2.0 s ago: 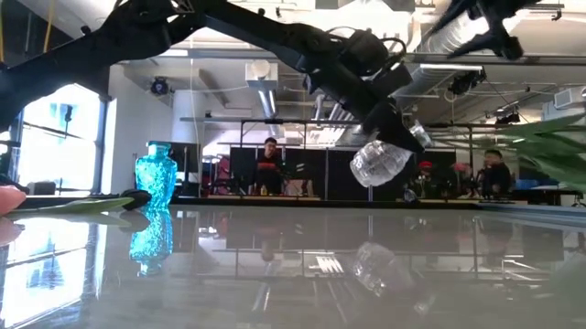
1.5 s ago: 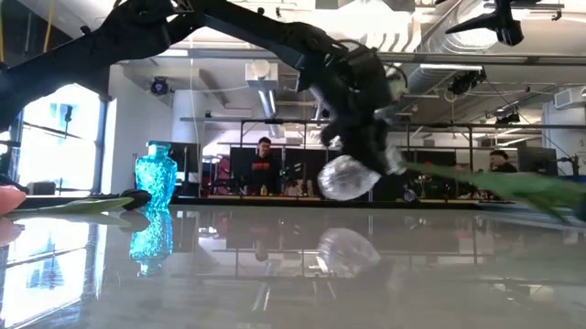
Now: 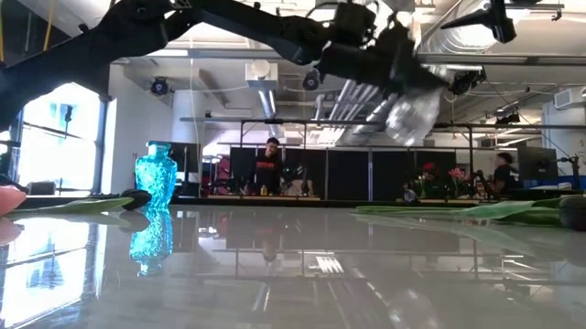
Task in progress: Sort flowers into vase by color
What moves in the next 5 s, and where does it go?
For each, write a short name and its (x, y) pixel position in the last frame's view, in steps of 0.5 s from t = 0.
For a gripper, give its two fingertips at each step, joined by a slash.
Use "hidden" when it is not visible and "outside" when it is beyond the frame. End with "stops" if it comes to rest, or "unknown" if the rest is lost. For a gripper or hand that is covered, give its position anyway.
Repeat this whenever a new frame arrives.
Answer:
clear glass vase: (417, 110) (430, 140) (443, 171) (447, 175) (451, 177) stops
robot's left gripper: (442, 88)/(448, 83) (450, 100)/(457, 94) (453, 139)/(464, 136) (446, 149)/(464, 143) (452, 141)/(473, 135) (450, 151)/(473, 146) (444, 137)/(467, 129) (404, 134)/(416, 127) (421, 155)/(433, 150) (422, 195)/(433, 195) (435, 197)/(444, 199)
robot's right gripper: (431, 3)/(439, 29) outside/(439, 23) outside/(441, 24) outside/(443, 23) (443, 12)/(454, 39) (450, 22)/(462, 48) (450, 22)/(461, 48) (452, 17)/(460, 44) (449, 22)/(458, 48) stops

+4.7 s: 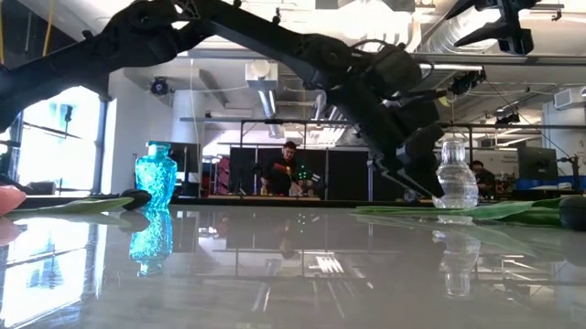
light pink tulip: (481, 211) (481, 211) (481, 210) (481, 209) (481, 209) (480, 209) (478, 209) (481, 202) (490, 186) (480, 203) (476, 210)
robot's left gripper: (430, 195)/(440, 195) (432, 209)/(440, 211) (433, 214)/(438, 215) (431, 196)/(431, 196) (429, 180)/(432, 181) (424, 208)/(430, 210) (417, 214)/(417, 214) (418, 189)/(418, 189) (423, 164)/(423, 164) (406, 137)/(406, 137) (405, 197)/(408, 197)
robot's right gripper: (446, 23)/(455, 46) (446, 25)/(455, 47) (446, 25)/(455, 47) (444, 24)/(453, 46) (442, 20)/(450, 42) (442, 17)/(450, 40) (441, 16)/(450, 39) (437, 8)/(445, 31) (435, 11)/(444, 34) (464, 51)/(484, 69) (459, 56)/(479, 73)

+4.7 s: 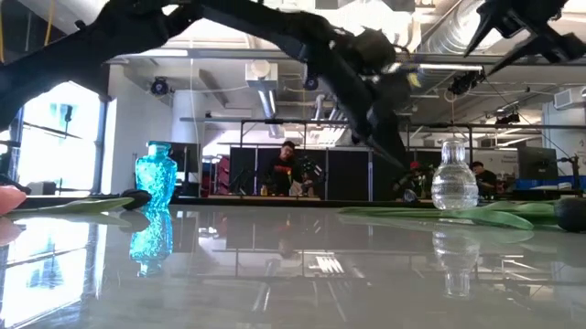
light pink tulip: (476, 210) (476, 210) (476, 210) (483, 168) (458, 78) (442, 24) hidden hidden (465, 5) (462, 33) (458, 65)
robot's left gripper: (406, 164)/(407, 163) (402, 206)/(405, 207) (399, 216)/(400, 216) (412, 174)/(412, 174) (422, 65)/(422, 65) (417, 20)/(417, 20) outside outside (425, 21)/(426, 6) (423, 31)/(425, 14) (423, 32)/(425, 16)
robot's right gripper: (467, 60)/(487, 77) (459, 55)/(478, 72) (456, 53)/(475, 71) (467, 36)/(484, 56) outside outside outside outside (457, 33)/(457, 33) (459, 45)/(459, 45) (455, 75)/(456, 75)

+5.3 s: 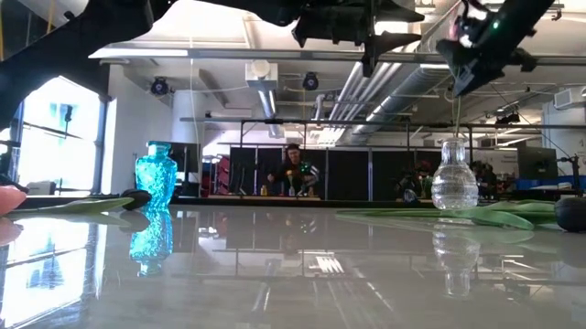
clear glass vase: (454, 177) (460, 178) (473, 179) stops
light pink tulip: (457, 84) (459, 100) (461, 107) (456, 115) (458, 122) stops
deep pink tulip: (481, 213) (481, 213) (481, 213) (481, 213) (481, 213) (481, 213) (481, 213) (480, 213) (479, 213) (480, 205) (490, 157)
robot's left gripper: (422, 35)/(424, 19) (414, 43)/(416, 28) (409, 48)/(412, 33) (406, 58)/(409, 44) (408, 84)/(411, 74) (438, 144)/(439, 141) (427, 198)/(431, 200) (429, 204)/(433, 207) (422, 223)/(424, 226) (418, 219)/(418, 219) (417, 124)/(417, 124)
robot's right gripper: (455, 96)/(456, 96) (457, 112)/(459, 112) (461, 118)/(463, 118) (454, 126)/(465, 127) (447, 105)/(470, 117) (446, 70)/(462, 91) (444, 62)/(457, 82) (444, 62)/(457, 82) (444, 62)/(457, 82) (442, 59)/(455, 79) outside/(429, 21)

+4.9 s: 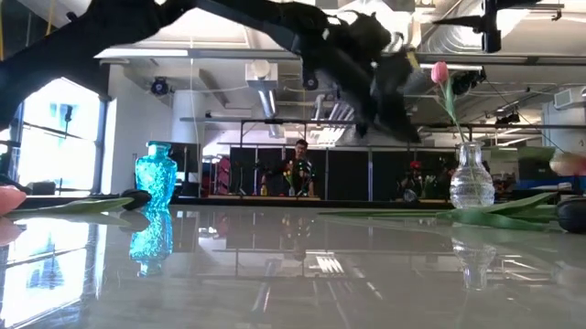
deep pink tulip: (490, 157) hidden hidden hidden hidden hidden hidden (500, 33) (493, 62) (486, 91) (480, 114)
robot's left gripper: (417, 142)/(417, 142) (397, 59)/(397, 59) (401, 4)/(401, 4) outside outside outside (399, 39)/(401, 31) (400, 53)/(402, 46) (397, 66)/(401, 60) (402, 81)/(405, 76) (395, 93)/(398, 88)
robot's right gripper: outside/(430, 25) outside outside outside outside outside (458, 63)/(458, 63) (499, 45)/(499, 45) (493, 64)/(493, 64) (475, 78)/(477, 79) (460, 77)/(480, 83)

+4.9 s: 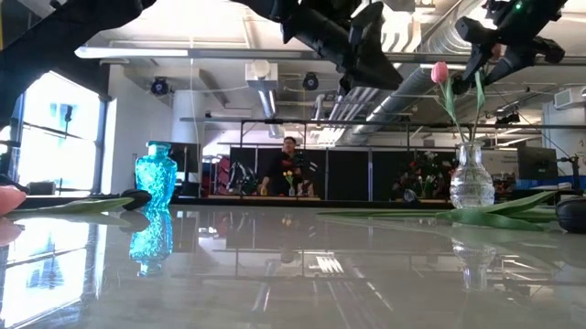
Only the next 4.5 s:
black tulip: (467, 215) (467, 215) (467, 215) (467, 215) (465, 215) (463, 177) (443, 78) hidden hidden hidden
robot's left gripper: (398, 86)/(401, 81) (400, 114)/(402, 108) (422, 139)/(424, 134) (428, 212)/(430, 209) (423, 223)/(424, 224) (426, 189)/(426, 189) (418, 77)/(418, 77) (392, 15)/(392, 15) outside outside
robot's right gripper: (466, 81)/(484, 85) (457, 47)/(477, 59) outside/(490, 3) outside/(472, 5) outside/(470, 4) outside outside outside outside outside

